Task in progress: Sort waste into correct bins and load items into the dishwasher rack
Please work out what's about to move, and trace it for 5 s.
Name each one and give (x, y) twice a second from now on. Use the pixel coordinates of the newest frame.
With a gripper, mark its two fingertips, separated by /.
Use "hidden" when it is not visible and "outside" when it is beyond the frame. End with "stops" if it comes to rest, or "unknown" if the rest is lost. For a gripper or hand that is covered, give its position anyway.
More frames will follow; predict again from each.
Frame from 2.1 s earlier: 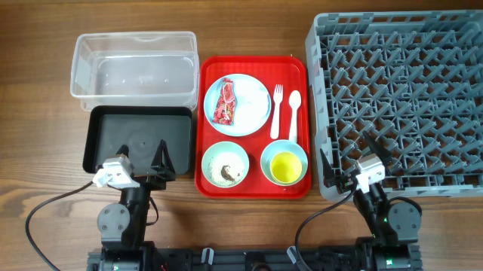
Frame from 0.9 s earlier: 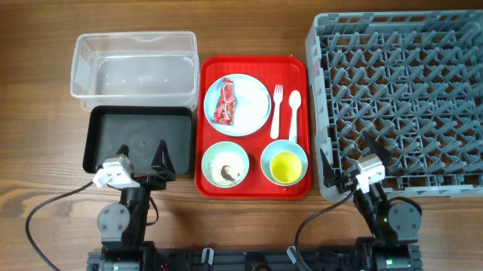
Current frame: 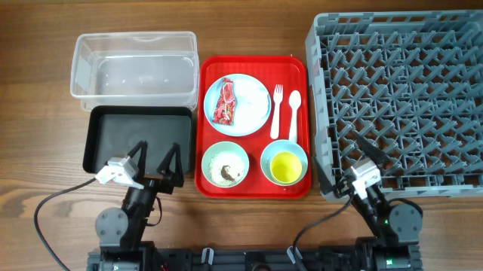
green bowl: (225, 164) (225, 164) (225, 164) (225, 164) (228, 163) (230, 160) (231, 152) (236, 142) (229, 139) (209, 140) (203, 147)
brown food scrap: (227, 173) (227, 173) (227, 173) (227, 173) (229, 172) (230, 168) (232, 158) (238, 148) (231, 145) (210, 147) (205, 154)
white rice: (226, 168) (226, 168) (226, 168) (226, 168) (229, 168) (232, 164) (233, 154) (238, 143) (231, 141) (211, 143) (205, 151)
robot's left gripper: (145, 141)/(176, 144) (147, 136)/(178, 136) (168, 97)/(194, 90) (192, 165)/(223, 156) (195, 167)/(217, 163) (211, 167)/(211, 167) (205, 148)/(205, 148) (218, 149)/(218, 149) (215, 147)/(215, 147) (176, 147)/(176, 147) (194, 152)/(194, 152)
robot's right gripper: (313, 156)/(351, 134) (316, 160)/(352, 136) (320, 138)/(354, 127) (312, 128)/(342, 118) (309, 128)/(338, 122) (309, 129)/(338, 123) (307, 129)/(334, 122) (298, 138)/(320, 129) stops

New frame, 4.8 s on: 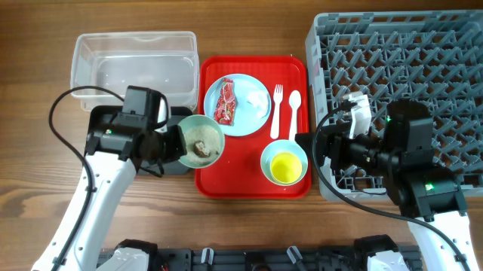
green bowl: (199, 142) (209, 155) (219, 168) (218, 169) (218, 169) (187, 150) (172, 138) (168, 131) (165, 124) (175, 135) (195, 150)
brown food scrap: (202, 149) (210, 163) (219, 176) (217, 178) hidden (171, 152) (166, 152) (158, 153) (151, 154) stops
white rice: (202, 145) (211, 159) (220, 173) (219, 175) (219, 175) (187, 155) (170, 148) (163, 148) (157, 149) (157, 146) (156, 143)
robot's left gripper: (181, 149)/(181, 149) (201, 168)/(201, 168) (187, 174)/(211, 172) (225, 164)/(243, 167) (239, 173)/(239, 173) (212, 144)/(212, 144) (178, 125)/(178, 125) (164, 112)/(164, 112) (158, 113)/(158, 113) (158, 116)/(158, 116) (212, 146)/(212, 146)

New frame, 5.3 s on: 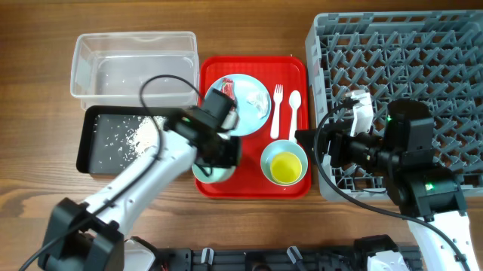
yellow cup: (286, 167) (286, 167) (286, 167) (288, 169) (285, 164) (268, 117) (267, 115) (270, 119) (303, 123) (349, 140) (352, 156)
light blue bowl: (284, 163) (284, 163) (284, 163) (286, 167) (290, 173) stops
robot's left gripper: (234, 161)/(234, 161) (227, 162)/(246, 163) (254, 144)/(271, 146) (275, 161)/(286, 165) (271, 160)/(271, 160) (244, 106)/(244, 106) (252, 120)/(252, 120) (252, 118)/(252, 118) (239, 113)/(246, 109) (233, 112)/(246, 107) (232, 112)/(245, 106)
robot's right gripper: (297, 133)/(324, 127) (296, 133)/(325, 126) (323, 109)/(352, 119) (330, 113)/(358, 128) (321, 118)/(350, 126) (301, 123)/(318, 106) (278, 129)/(283, 109) (278, 132)/(280, 115) (313, 124)/(327, 118) (358, 149)/(379, 157) (350, 141)/(377, 152)

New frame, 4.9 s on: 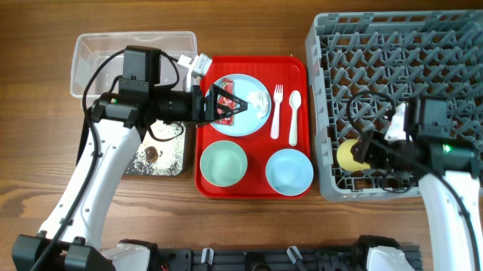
crumpled white tissue: (258, 102) (258, 102) (258, 102) (258, 102) hidden hidden hidden (247, 78) (212, 70) (178, 61) (176, 61)
robot's left gripper: (232, 112)/(245, 106) (231, 113)/(245, 107) (227, 120)/(241, 113) (196, 127)/(220, 124) (214, 107)/(242, 109) (251, 102)/(273, 106) (260, 107)/(260, 107) (247, 88)/(247, 88) (218, 82)/(218, 82) (179, 70)/(179, 70) (181, 78)/(203, 77)
robot's right gripper: (353, 149)/(376, 158) (353, 130)/(379, 139) (345, 111)/(372, 110) (339, 108)/(371, 106) (337, 108)/(372, 105) (336, 108)/(369, 110) (334, 109)/(365, 114) stops

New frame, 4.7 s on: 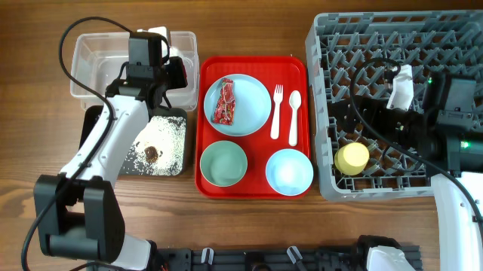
red wrapper: (225, 102) hidden hidden hidden hidden (148, 63) (151, 77) stops
robot's left gripper: (169, 68)/(183, 66) (212, 89)/(234, 92) (218, 104)/(236, 107) (226, 107)/(226, 107) (186, 65)/(186, 65) (156, 69)/(156, 69) (138, 80)/(173, 73) (135, 85)/(172, 74) (139, 99)/(175, 87) (123, 72)/(167, 76) (129, 122)/(173, 132)
robot's right gripper: (332, 108)/(362, 114) (330, 107)/(361, 114) (329, 110)/(360, 115) (352, 102)/(393, 102) (344, 106)/(381, 112) (359, 132)/(406, 126) (369, 159)/(420, 152) stops

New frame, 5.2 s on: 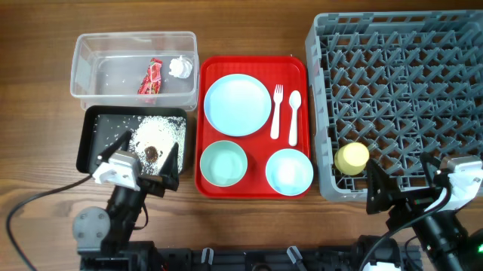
green bowl: (223, 163) (223, 163) (223, 163) (223, 163) (223, 163) (223, 163) (223, 163) (223, 163) (224, 163) (249, 146) (357, 73)
robot's left gripper: (132, 131)/(175, 143) (144, 140)/(183, 150) stops
robot's right gripper: (369, 160)/(420, 153) (368, 160)/(420, 154) (369, 160)/(420, 154) (368, 160)/(419, 154) (339, 152)/(373, 147) (332, 140)/(371, 135) (278, 128)/(315, 111) (234, 154)/(261, 142) (244, 156)/(256, 151) (250, 146)/(250, 146) (398, 86)/(399, 87)

